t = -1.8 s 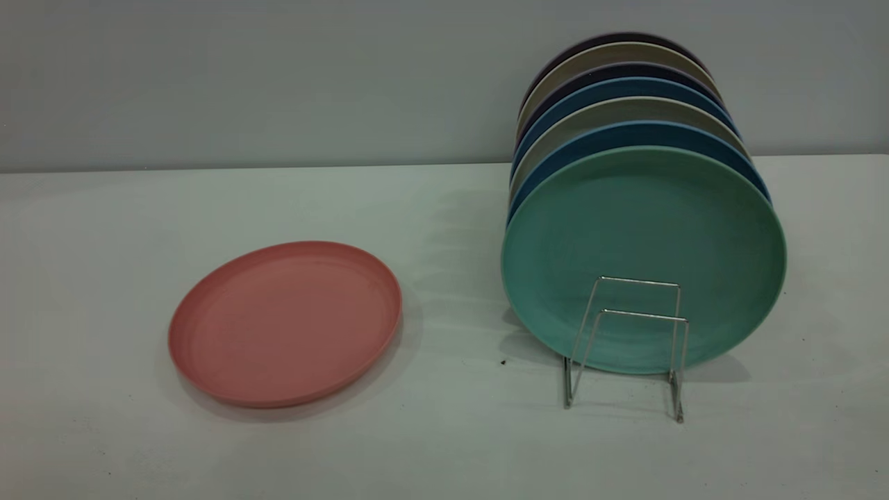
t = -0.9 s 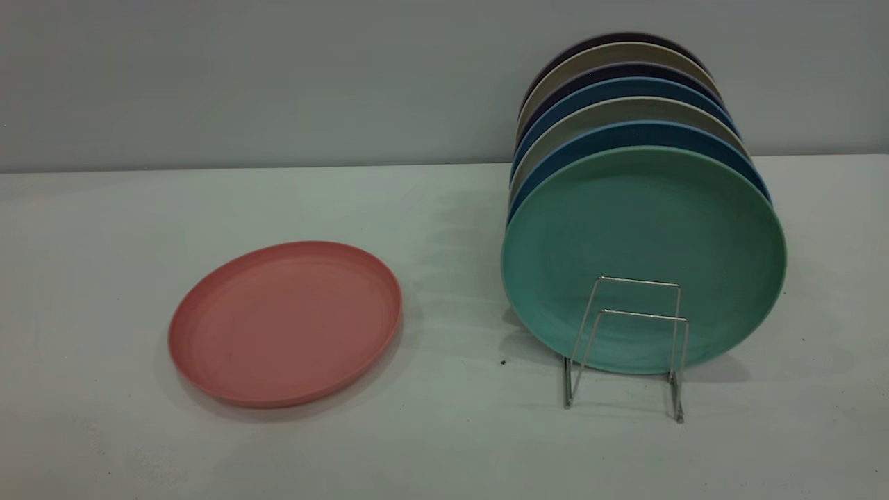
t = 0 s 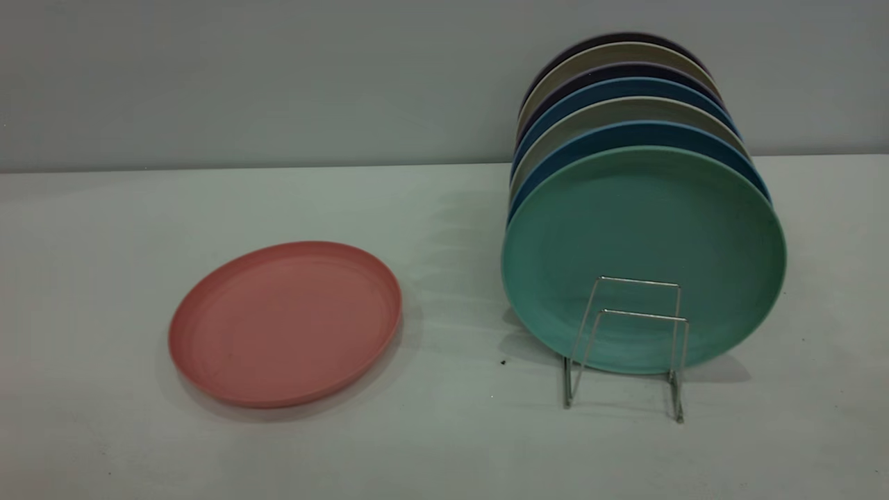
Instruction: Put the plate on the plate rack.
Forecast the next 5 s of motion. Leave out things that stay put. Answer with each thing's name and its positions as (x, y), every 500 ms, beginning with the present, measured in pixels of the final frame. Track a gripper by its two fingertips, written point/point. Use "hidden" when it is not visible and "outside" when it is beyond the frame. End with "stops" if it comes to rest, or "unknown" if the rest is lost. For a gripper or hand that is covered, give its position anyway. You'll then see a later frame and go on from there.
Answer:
pink plate: (286, 324) (286, 324) (286, 324) (286, 324) (286, 324) (286, 324) (286, 324) (288, 328) (296, 278) (341, 210) (445, 217)
robot's left gripper: outside outside outside (33, 274)/(60, 247) (110, 321)/(141, 301) (137, 324)/(165, 303) (174, 342)/(203, 324) (189, 342)/(197, 337) (200, 299)/(202, 298) (235, 209)/(236, 209) (318, 207)/(319, 207)
robot's right gripper: outside outside outside outside outside outside outside outside outside outside (799, 197)/(819, 210)

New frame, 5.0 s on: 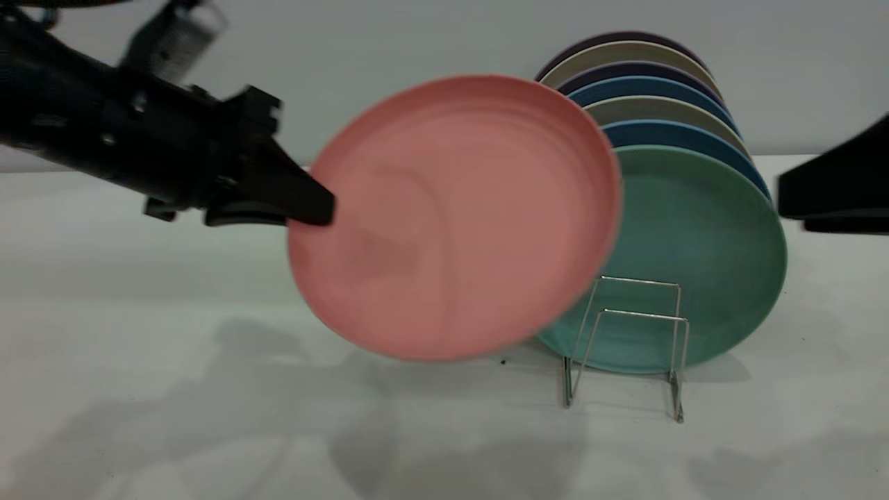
pink plate: (454, 218) (526, 250) (563, 267) (569, 260) (594, 237) (627, 205) (660, 172) (674, 150) (685, 129) (695, 116) (684, 153)
robot's left gripper: (326, 211)/(327, 210) (402, 232)/(403, 231) (415, 239)/(416, 238) (423, 234)/(424, 234) (429, 228)/(430, 227) (422, 230)/(432, 225) (375, 215)/(413, 191) (342, 172)/(373, 136) (345, 164)/(375, 127) (345, 157)/(375, 120) (345, 157)/(375, 120)
robot's right gripper: (785, 199)/(804, 212) (712, 210)/(731, 221) (731, 231)/(754, 238) (710, 244)/(737, 256) (665, 299)/(674, 304) (674, 265)/(682, 266) (745, 201)/(753, 199) (793, 126)/(799, 116) (816, 87)/(823, 77) (786, 112)/(792, 103) (766, 142)/(772, 133)

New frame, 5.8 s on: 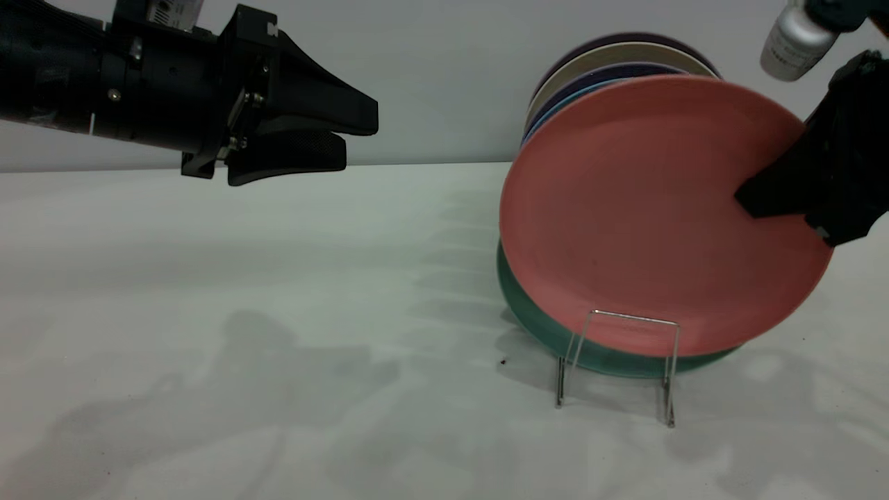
pink plate: (667, 215) (655, 209) (643, 203) (640, 204) (643, 218) (649, 245) (650, 279) (652, 292) (645, 300) (639, 303) (638, 303)
robot's left gripper: (346, 153)/(375, 116) (346, 151)/(375, 114) (346, 150)/(375, 115) (346, 150)/(374, 115) (346, 150)/(374, 115) (346, 150)/(374, 115) (346, 150)/(374, 115) (346, 150)/(374, 115) (346, 150)/(374, 115) (346, 150)/(374, 115) (305, 95)/(331, 58)
robot's right gripper: (747, 204)/(752, 196) (739, 201)/(743, 192) (725, 192)/(729, 184) (721, 193)/(725, 185) (722, 193)/(726, 185) (715, 200)/(726, 179) (710, 203)/(724, 177) (707, 210)/(727, 171) (703, 212)/(724, 171) (703, 215)/(721, 174) (826, 29)/outside

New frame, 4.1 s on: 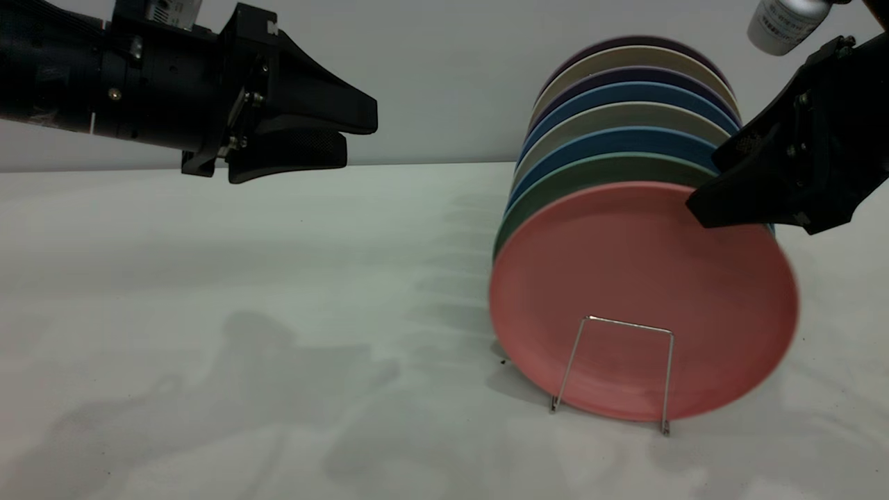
robot's left gripper: (346, 150)/(374, 115) (346, 150)/(374, 115) (258, 30)/outside outside outside outside outside outside outside outside outside
robot's right gripper: (700, 212)/(720, 172) (712, 195)/(731, 153) outside outside outside outside outside outside outside outside outside

